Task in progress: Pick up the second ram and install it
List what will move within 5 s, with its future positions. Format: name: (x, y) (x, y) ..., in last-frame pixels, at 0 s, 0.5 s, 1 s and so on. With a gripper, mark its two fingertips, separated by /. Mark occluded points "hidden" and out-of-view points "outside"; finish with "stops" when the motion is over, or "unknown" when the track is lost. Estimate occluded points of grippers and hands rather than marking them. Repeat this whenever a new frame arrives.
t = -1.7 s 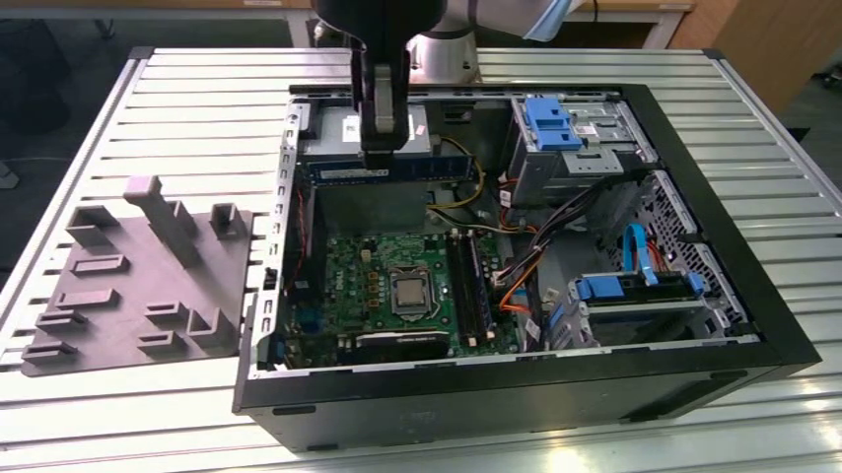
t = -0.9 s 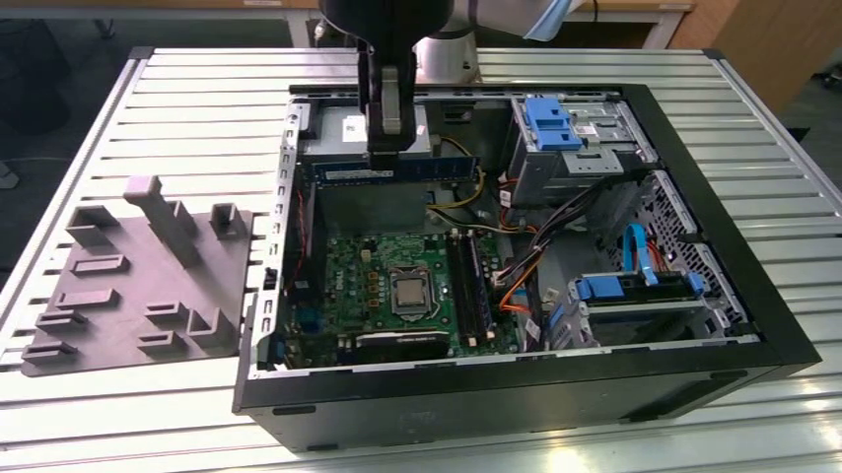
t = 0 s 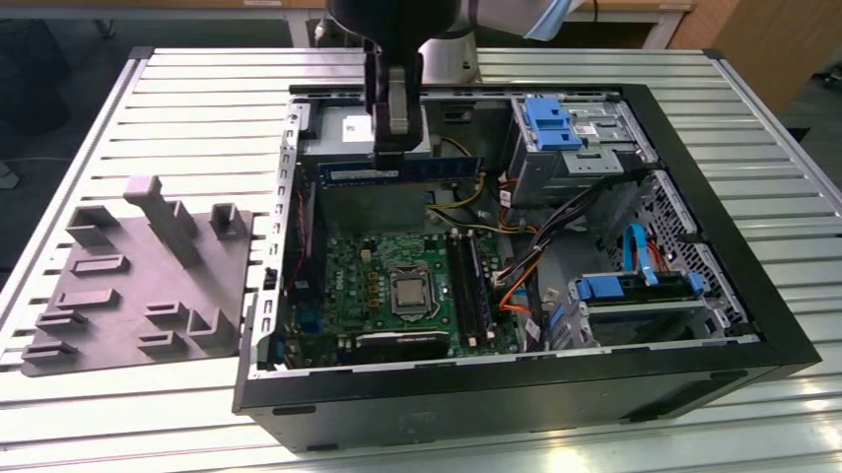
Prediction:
blue RAM stick: (400, 169) (405, 170) (410, 172) (415, 174) (419, 176) (422, 178) (425, 180) (426, 182) stops
gripper: (388, 170)/(388, 172) (393, 171)/(393, 172) (399, 171)/(399, 172) (404, 172)/(405, 174) (407, 175)/(407, 176) (410, 177)/(410, 178) (413, 179)/(413, 181) (414, 182)/(415, 183) stops

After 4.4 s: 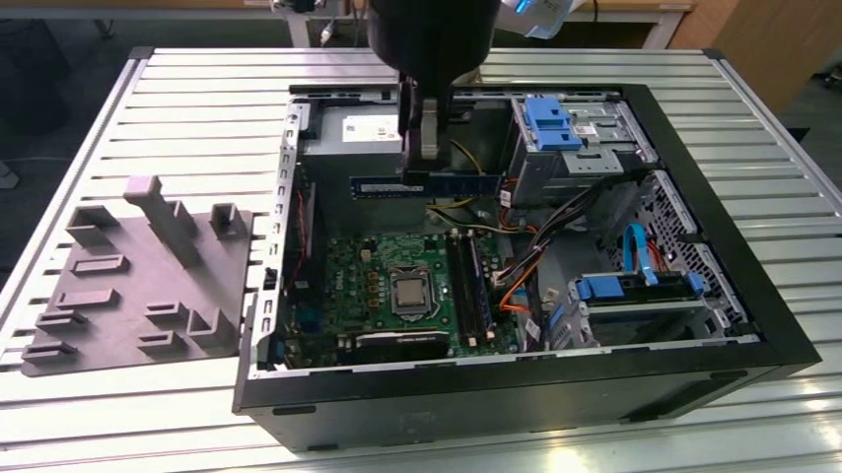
blue RAM stick: (425, 187) (425, 188) (425, 190) (425, 192) (425, 194) (425, 196) (426, 199) stops
gripper: (415, 185)/(415, 187) (414, 186)/(414, 188) (414, 189)/(414, 191) (414, 191)/(414, 193) (415, 194)/(415, 195) (416, 196)/(416, 198) (416, 199)/(416, 200) stops

